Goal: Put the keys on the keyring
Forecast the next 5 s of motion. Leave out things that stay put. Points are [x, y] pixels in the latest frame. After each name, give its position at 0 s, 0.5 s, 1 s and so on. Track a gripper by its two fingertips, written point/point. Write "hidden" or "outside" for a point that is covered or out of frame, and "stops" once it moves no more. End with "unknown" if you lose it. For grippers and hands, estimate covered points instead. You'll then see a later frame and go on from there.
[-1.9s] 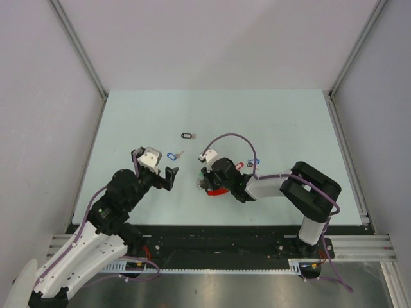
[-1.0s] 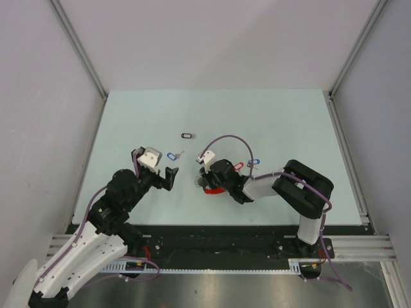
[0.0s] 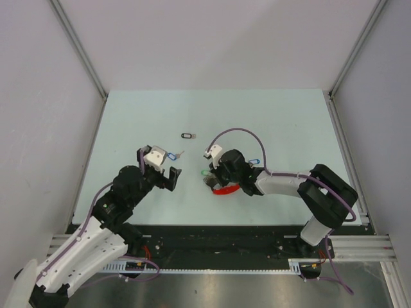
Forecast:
large metal keyring with red grip: [222, 184] [229, 188] [234, 191] [234, 191] [234, 191] [234, 191] [234, 191] [234, 191] [234, 191] [234, 191] [230, 191]
key with green tag: [207, 173] hidden hidden [219, 180] [221, 181] hidden hidden hidden hidden hidden hidden
robot's left gripper: [160, 158]/[180, 169] [166, 160]/[185, 173] [166, 161]/[185, 173] [176, 165]/[192, 179] [205, 171]/[216, 184] [216, 183]/[221, 189] [219, 189]/[222, 193] [221, 189]/[223, 192] [223, 192]/[223, 192] [222, 193]/[222, 193] [218, 194]/[218, 194]
robot's right gripper: [213, 176]/[213, 176] [219, 180]/[219, 180] [223, 191]/[223, 190] [225, 178]/[231, 172] [247, 172]/[262, 168] [253, 170]/[268, 167] [253, 170]/[268, 167] [253, 170]/[267, 168] [253, 171]/[267, 168] [251, 172]/[265, 169] [241, 179]/[254, 174]

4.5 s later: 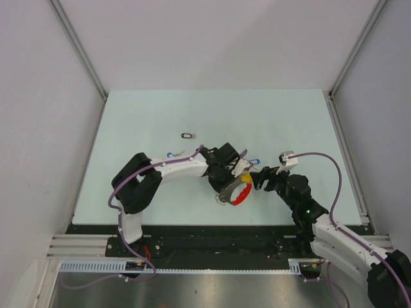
large metal keyring with red grip: [234, 191] [230, 192] [229, 189] [226, 190] [221, 196] [220, 195] [220, 196] [220, 196] [220, 196] [221, 195] [223, 193]
key with red tag: hidden [239, 167] [238, 168] [234, 170] stops
key with yellow tag: [246, 178] [241, 180] [240, 180] [236, 180] stops
robot's left gripper: [222, 193]/[222, 193] [218, 194]/[218, 194] [217, 188]/[217, 188] [213, 184]/[213, 184] [205, 194]/[205, 194] [205, 193]/[205, 193] [205, 193]/[205, 193] [205, 194]/[205, 194] [205, 194]/[205, 194] [205, 194]/[205, 194] [210, 189]/[210, 189]
robot's right gripper: [251, 172]/[266, 169] [242, 178]/[255, 173] [235, 181]/[246, 176] [238, 172]/[250, 167] [247, 166]/[257, 165] [248, 160]/[252, 160] [249, 160]/[252, 160] [250, 161]/[252, 160] [250, 160]/[252, 160] [251, 159]/[251, 159] [246, 161]/[246, 161]

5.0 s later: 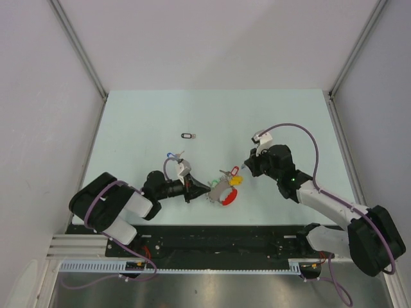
large metal keyring with red grip: [223, 193] [222, 191] [223, 189] [221, 192] [224, 197] [225, 198] stops
key with blue tag: [245, 166] hidden [232, 185] [230, 190] [228, 196] [225, 199] [222, 200] stops
key with red tag: [231, 171] [226, 175] [222, 188] [215, 187] stops
key with green tag: [214, 184] [217, 187] [216, 189] [215, 195] [213, 201] stops
key with yellow tag: [236, 180] [231, 182] [224, 193] [218, 189] [219, 181] [219, 180] [219, 181] stops
robot's left gripper: [210, 188]/[210, 188] [219, 182]/[219, 182] [220, 176]/[220, 176] [221, 178]/[221, 178] [216, 196]/[216, 196] stops
robot's right gripper: [245, 162]/[245, 162] [235, 175]/[235, 175] [234, 181]/[234, 181] [231, 179]/[231, 179] [228, 189]/[228, 189] [226, 194]/[226, 194] [223, 195]/[223, 195] stops

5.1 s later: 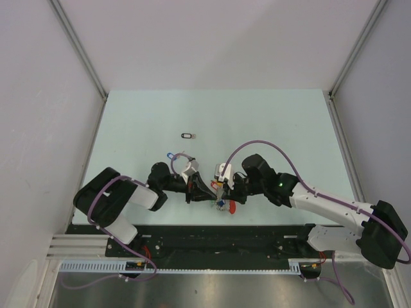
large metal keyring with red grip: [224, 201] [224, 202] [224, 202] [224, 202] [224, 203] [223, 203] [223, 203] [223, 203] [224, 202] [224, 200] [223, 189]
robot's left gripper: [217, 198]/[217, 198] [217, 198]/[217, 198] [217, 199]/[217, 199] [217, 198]/[217, 198] [217, 199]/[217, 199] [217, 199]/[217, 199] [217, 199]/[217, 199] [217, 199]/[217, 199] [217, 198]/[217, 198] [217, 196]/[217, 196] [213, 188]/[213, 188]
robot's right gripper: [222, 197]/[222, 197] [222, 200]/[222, 200] [222, 199]/[222, 199] [222, 199]/[222, 199] [222, 200]/[222, 200] [220, 201]/[220, 201] [220, 200]/[220, 200] [219, 199]/[219, 199] [218, 198]/[219, 195] [226, 194]/[228, 190] [230, 188]/[234, 183]

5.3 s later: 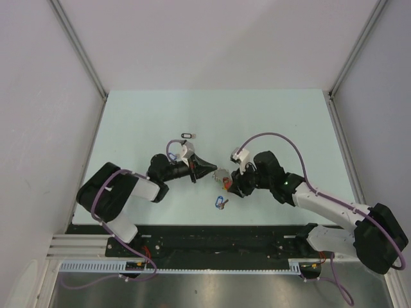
large metal keyring with red grip: [223, 179] [225, 168] [224, 166] [223, 166] [222, 168] [222, 170] stops
key with blue tag: [221, 203] [220, 203] [220, 203] [219, 204] [226, 203] [235, 198] [241, 191] [246, 186] stops
key with red tag: [226, 182] hidden hidden hidden hidden hidden hidden [227, 171] stops
key with yellow tag: [225, 186] hidden [216, 163] [216, 163] [215, 164] [215, 165] stops
robot's right gripper: [228, 190]/[232, 184] [219, 202]/[221, 198] [217, 203]/[219, 201] [215, 202]/[215, 202] [220, 200]/[220, 200] [244, 191]/[244, 191] [256, 178]/[256, 178] [247, 188]/[249, 188] [246, 189]/[253, 187] [248, 193]/[252, 193] [247, 194]/[249, 194]

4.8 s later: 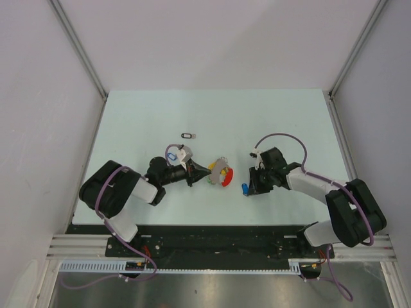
key with blue tag: [245, 190] [245, 189] [245, 187] [244, 186] [243, 184] [243, 183] [246, 189] [247, 199] [245, 190] [244, 186] [247, 187]
robot's right gripper: [248, 193]/[250, 193] [247, 194]/[247, 194] [247, 180]/[247, 180] [244, 192]/[244, 192] [249, 194]/[249, 194] [245, 179]/[245, 179] [247, 184]/[247, 184] [250, 196]/[250, 196] [247, 184]/[247, 184] [244, 183]/[249, 181] [249, 174]/[256, 173]

